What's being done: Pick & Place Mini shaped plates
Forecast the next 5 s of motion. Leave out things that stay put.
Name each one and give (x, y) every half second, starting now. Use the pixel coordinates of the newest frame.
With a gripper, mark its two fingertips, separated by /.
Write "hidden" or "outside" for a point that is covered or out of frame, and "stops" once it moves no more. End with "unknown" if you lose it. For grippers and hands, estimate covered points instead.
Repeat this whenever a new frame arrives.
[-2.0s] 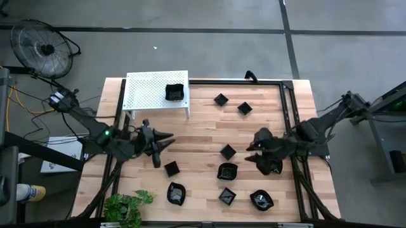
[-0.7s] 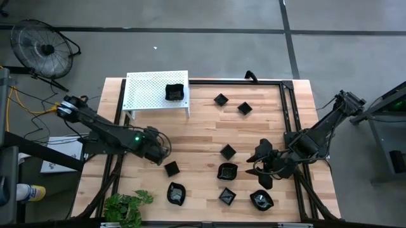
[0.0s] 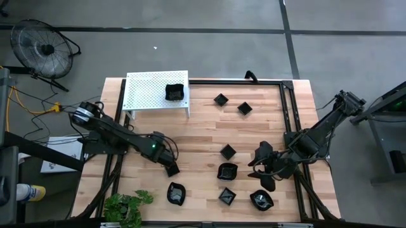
black leaf-shaped mini plate: (149, 146) (149, 146) (149, 146) (149, 146) (151, 145) hidden hidden hidden hidden (138, 82) (138, 83)
robot's left gripper: (155, 148)/(158, 149) (152, 148)/(156, 150) (151, 149)/(154, 151) (152, 150)/(152, 150) (156, 149)/(156, 149) (165, 133)/(165, 133) (160, 108)/(160, 108) (151, 90)/(151, 90) (140, 81)/(140, 81) (142, 89)/(142, 89) (142, 89)/(142, 89)
robot's right gripper: (248, 176)/(248, 166) (249, 176)/(249, 167) (250, 177)/(250, 168) (250, 177)/(250, 168) (250, 177)/(250, 168) (247, 175)/(248, 165) (242, 166)/(244, 158) (237, 157)/(240, 149) (234, 148)/(238, 141) (232, 144)/(236, 138) (232, 144)/(236, 138)

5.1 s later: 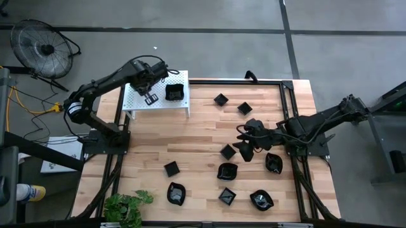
robot's left gripper: (141, 88)/(141, 88) (142, 85)/(142, 85) (140, 90)/(140, 90) (140, 90)/(142, 93) (140, 86)/(143, 89) (140, 80)/(143, 84) (152, 86)/(154, 90) (164, 106)/(167, 111) (186, 124)/(188, 130) (190, 126)/(192, 132) (190, 126)/(191, 132)
robot's right gripper: (232, 144)/(236, 138) (233, 146)/(236, 139) (233, 146)/(236, 139) (233, 146)/(236, 139) (233, 146)/(236, 139) (233, 146)/(236, 139) (239, 149)/(243, 142) (252, 156)/(257, 149) (263, 164)/(269, 158) (267, 172)/(274, 167) (263, 171)/(270, 166)

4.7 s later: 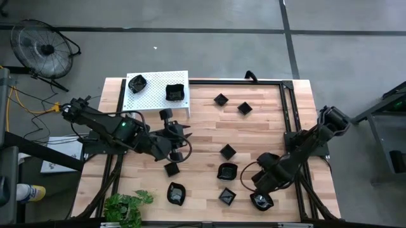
black leaf-shaped mini plate: (273, 163) (273, 163) (273, 163) (273, 163) (273, 163) (273, 163) (263, 160) (250, 156) (237, 151) (246, 155) (247, 157)
robot's left gripper: (190, 126)/(191, 132) (190, 129)/(191, 135) (190, 129)/(191, 135) (191, 130)/(192, 136) (191, 130)/(192, 136) (191, 130)/(192, 136) (191, 129)/(192, 135) (193, 130)/(194, 136) (209, 137)/(209, 144) (219, 145)/(216, 152) (227, 140)/(224, 147)
robot's right gripper: (265, 173)/(272, 168) (263, 169)/(270, 164) (264, 170)/(271, 165) (265, 169)/(271, 165) (268, 167)/(270, 166) (269, 167)/(269, 167) (264, 166)/(264, 166) (246, 156)/(246, 156) (244, 161)/(244, 161) (264, 171)/(264, 171) (259, 166)/(259, 166)

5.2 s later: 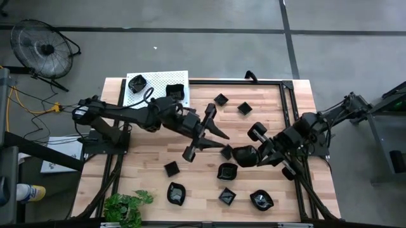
black leaf-shaped mini plate: (246, 156) (245, 156) (241, 151) (240, 150) (239, 148) (238, 146) (237, 144) (237, 142) (237, 141) (232, 123) (196, 96)
robot's left gripper: (228, 140)/(225, 147) (229, 144)/(225, 151) (229, 145)/(225, 152) (229, 146)/(225, 152) (229, 146)/(225, 152) (228, 148)/(226, 151) (227, 150)/(226, 150) (228, 148)/(228, 148) (228, 148)/(228, 148) (229, 129)/(229, 129) (199, 102)/(199, 102)
robot's right gripper: (259, 164)/(259, 164) (257, 163)/(257, 163) (253, 159)/(253, 159) (252, 157)/(252, 157) (251, 155)/(251, 155) (249, 154)/(249, 154) (248, 152)/(247, 152) (253, 153)/(245, 145) (256, 135)/(250, 124) (257, 129)/(253, 119) (254, 131)/(251, 122)

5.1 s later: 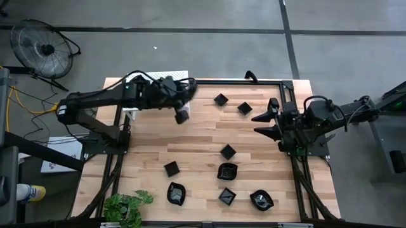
black leaf-shaped mini plate: (188, 90) (168, 86) (148, 81) (136, 79) (137, 80) stops
robot's left gripper: (190, 97)/(190, 97) (153, 87)/(153, 87) (141, 80)/(141, 80) (141, 79)/(142, 79) (143, 81)/(143, 81) (142, 82)/(142, 82) (143, 81)/(143, 81) (143, 82)/(143, 82) (142, 82)/(144, 83) (143, 84)/(146, 85) (143, 80)/(147, 81)
robot's right gripper: (254, 128)/(251, 119) (252, 116)/(253, 108) (253, 109)/(255, 101) (253, 108)/(255, 101) (252, 112)/(254, 104) (252, 113)/(253, 106) (252, 113)/(253, 106) (252, 113)/(253, 106) (251, 114)/(253, 107) stops

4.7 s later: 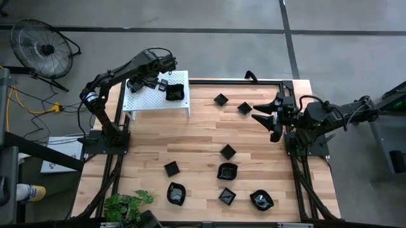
robot's left gripper: (143, 83)/(147, 84) (144, 78)/(148, 79) (149, 78)/(153, 80) (156, 83)/(159, 85) (164, 80)/(168, 83) (178, 74)/(181, 78) (180, 77)/(182, 82) (179, 88)/(180, 94) stops
robot's right gripper: (251, 115)/(253, 108) (251, 117)/(252, 109) (251, 117)/(252, 110) (251, 120)/(252, 112) (251, 118)/(252, 111) (242, 118)/(244, 111) (232, 117)/(235, 111) (231, 112)/(235, 107) (242, 112)/(246, 108) stops

